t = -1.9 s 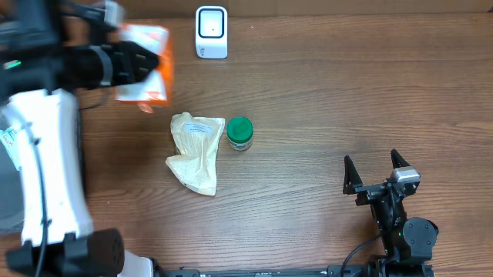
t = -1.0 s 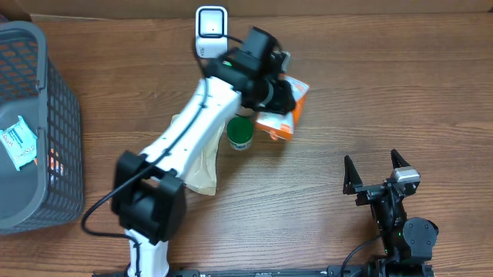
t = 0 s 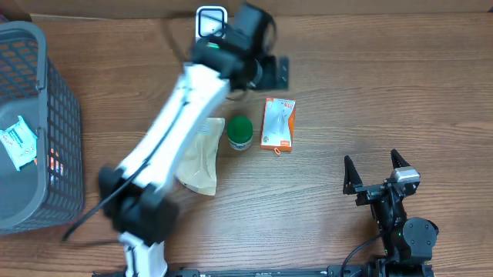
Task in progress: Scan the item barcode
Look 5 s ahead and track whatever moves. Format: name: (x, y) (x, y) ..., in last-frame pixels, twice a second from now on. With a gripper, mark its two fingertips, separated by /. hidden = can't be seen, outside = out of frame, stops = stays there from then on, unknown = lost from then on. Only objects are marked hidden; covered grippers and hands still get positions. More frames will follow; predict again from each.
small orange packet: (49, 162) hidden (49, 162) hidden hidden hidden (34, 96) (161, 94) (225, 135) (219, 142) (219, 142)
robot's left gripper: (240, 75)/(280, 73) (30, 89)/(71, 56) (4, 155)/(24, 124) (31, 169)/(49, 147) (45, 174)/(58, 159) (53, 166)/(54, 165) (0, 80)/(3, 78) (185, 102)/(188, 102) (208, 128)/(231, 126) (93, 54)/(130, 37) outside

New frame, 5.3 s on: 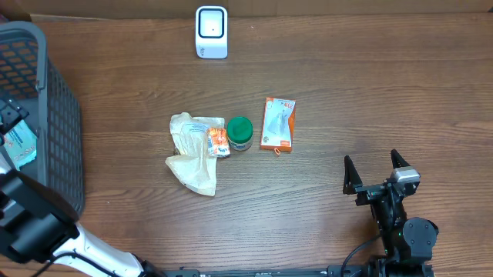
teal wipes packet: (18, 143) (20, 145) (22, 146) hidden (173, 119) (163, 138) (159, 142) stops
robot's left gripper: outside/(19, 116) (18, 157)/(42, 140) (30, 156)/(31, 155) outside (170, 117)/(171, 117) (146, 139)/(180, 129) (125, 79)/(171, 72) (21, 104)/(65, 78) (80, 104)/(119, 92) (55, 133)/(99, 121) (49, 129)/(92, 115)

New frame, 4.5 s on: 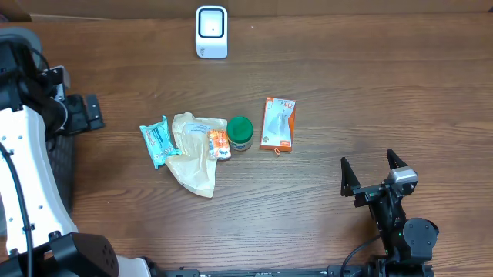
orange and white box: (278, 125) (278, 125) (278, 125) (278, 125) (278, 125) (278, 125) (278, 125) (282, 130) (285, 135) (285, 137) (275, 135)
robot's right gripper: (345, 159)/(386, 150) (345, 159)/(386, 150) (349, 160)/(390, 151) (350, 125)/(388, 124) (305, 100)/(329, 107) (280, 112)/(293, 115) (276, 123)/(286, 125) (281, 131)/(300, 133) (274, 128)/(303, 132) (276, 136)/(303, 143) (276, 139)/(296, 142)

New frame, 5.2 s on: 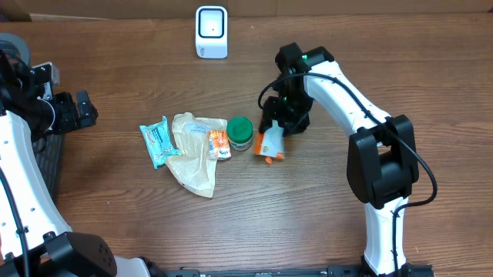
orange and white box: (272, 134) (268, 132) (268, 132) (268, 132) (268, 132) (265, 129) (267, 126) (268, 123) (273, 128) (283, 150) (284, 162)
robot's right gripper: (263, 132)/(282, 135) (270, 118)/(286, 121) (276, 144)/(289, 145) (281, 138)/(290, 138) (276, 159)/(278, 158) (279, 157)/(283, 156) (271, 152)/(282, 148) (273, 144)/(273, 144) (282, 131)/(282, 131) (292, 148)/(292, 148) (279, 134)/(283, 134)

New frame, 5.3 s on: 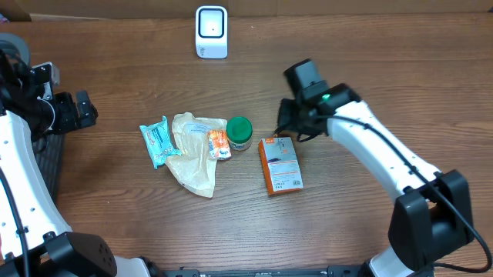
orange and white box: (280, 165) (280, 165) (280, 165) (276, 166) (274, 166) (275, 162) (289, 99) (288, 50) (229, 18) hidden (212, 0)
robot's right gripper: (282, 122)/(296, 124) (298, 143)/(318, 147) (289, 162)/(306, 165) (282, 168)/(298, 169) (274, 171)/(283, 172) (280, 165)/(283, 166) (293, 105)/(295, 106) (288, 66)/(289, 66) (243, 23)/(244, 23) outside outside

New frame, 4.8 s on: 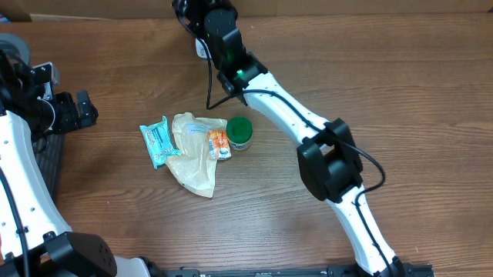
orange and white box: hidden (208, 0) (199, 1) (193, 2) (185, 5) (174, 7) (169, 4) hidden (340, 40) (360, 78) (380, 117)
robot's right gripper: outside outside (203, 4)/(203, 4) (203, 5)/(203, 5) (201, 3)/(203, 0) (191, 10)/(191, 10) outside outside (354, 44)/(354, 44) (379, 98)/(404, 112) (339, 70)/(369, 85)

